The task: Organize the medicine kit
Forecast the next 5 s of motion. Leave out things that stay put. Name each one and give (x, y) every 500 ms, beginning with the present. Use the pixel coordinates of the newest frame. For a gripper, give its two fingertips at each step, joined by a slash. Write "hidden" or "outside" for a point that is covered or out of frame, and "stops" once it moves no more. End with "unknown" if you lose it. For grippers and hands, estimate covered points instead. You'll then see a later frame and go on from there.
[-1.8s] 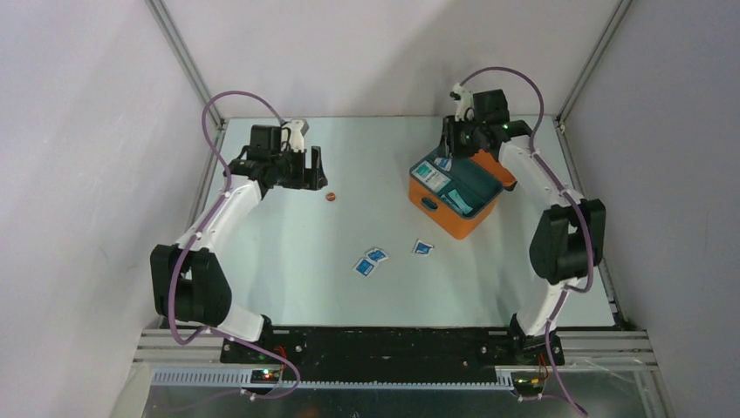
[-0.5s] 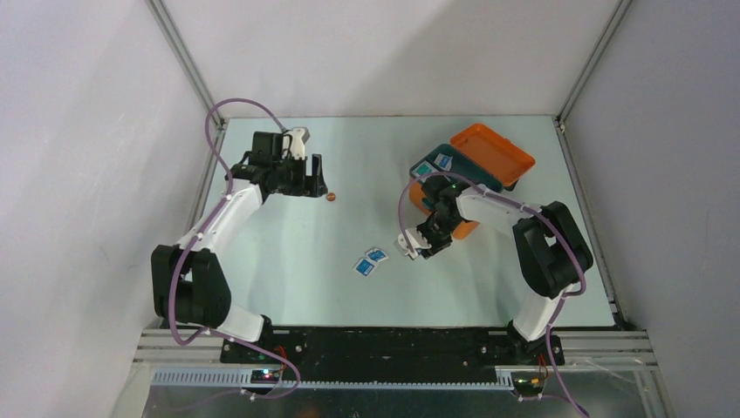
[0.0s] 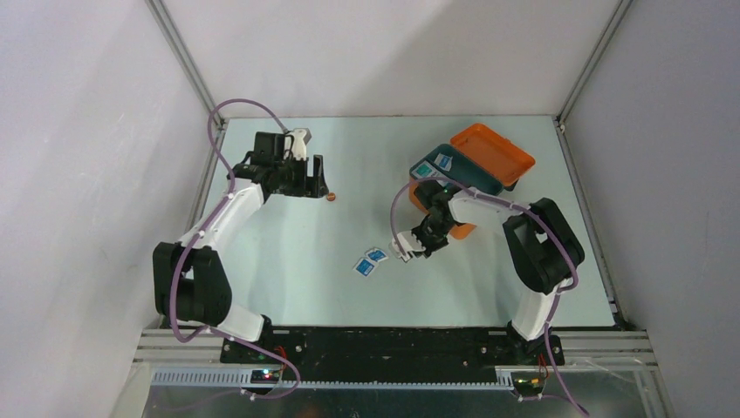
joined pair of blue-and-white packets: (370, 261) (370, 261) (370, 261) (370, 261) (370, 261) (370, 261) (370, 261) (370, 261) (370, 258) (380, 227) (427, 184)
robot's left gripper: (302, 189)/(327, 191) (306, 176)/(331, 178) (307, 171)/(332, 173) (306, 172)/(332, 173) (306, 179)/(331, 181) (308, 211)/(332, 212) (306, 209)/(330, 210) (305, 209)/(330, 210) (305, 210)/(328, 208) (302, 189)/(324, 184) (299, 187)/(321, 182)
robot's right gripper: (423, 252)/(423, 252) (404, 192)/(404, 192) (442, 144)/(442, 144) (452, 170)/(452, 169) (431, 174)/(434, 166) (386, 239)/(384, 232) (384, 267)/(379, 259) (382, 262)/(377, 255) (380, 261)/(380, 261) (375, 209)/(375, 209) (439, 173)/(439, 173)

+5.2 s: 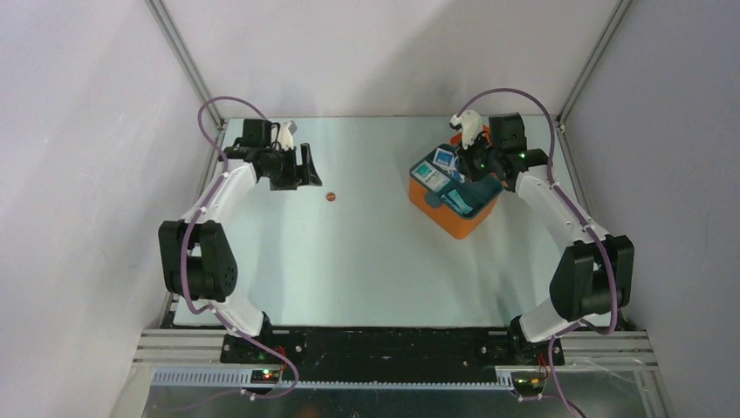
small round red tin: (331, 196) (331, 196) (331, 196) (331, 196) (331, 196) (331, 196) (334, 187) (341, 169) hidden hidden (463, 207)
robot's left gripper: (297, 187)/(320, 183) (297, 185)/(321, 182) (313, 190)/(336, 197) (324, 191)/(337, 196) (326, 190)/(336, 194) (327, 194)/(334, 197) (331, 193)/(337, 195) (353, 152)/(359, 154) (438, 141)/(443, 144) (460, 191)/(465, 194) (452, 187)/(467, 197)
robot's right gripper: (458, 170)/(458, 170) (453, 154)/(458, 151) (448, 153)/(453, 149) (451, 157)/(457, 153) (451, 160)/(457, 157) (451, 160)/(457, 157) (450, 160)/(456, 156) (497, 166)/(504, 166) (532, 189)/(539, 191) stops

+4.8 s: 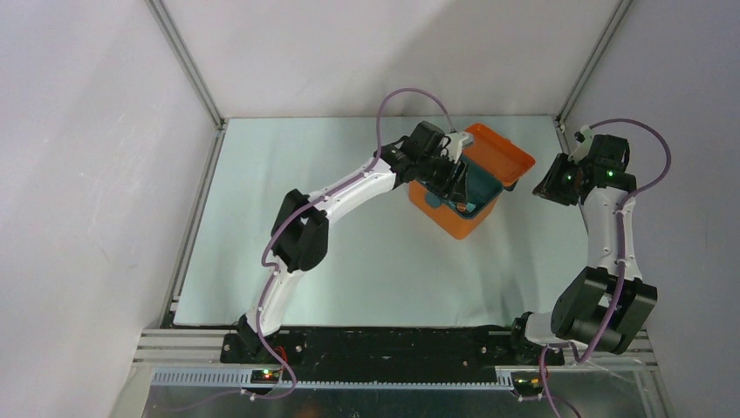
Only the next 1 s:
robot's left gripper: (456, 194)/(467, 201) (397, 123)/(418, 135) (299, 123)/(332, 130)
robot's right gripper: (535, 191)/(541, 194) (504, 174)/(532, 179) (475, 150)/(507, 149)

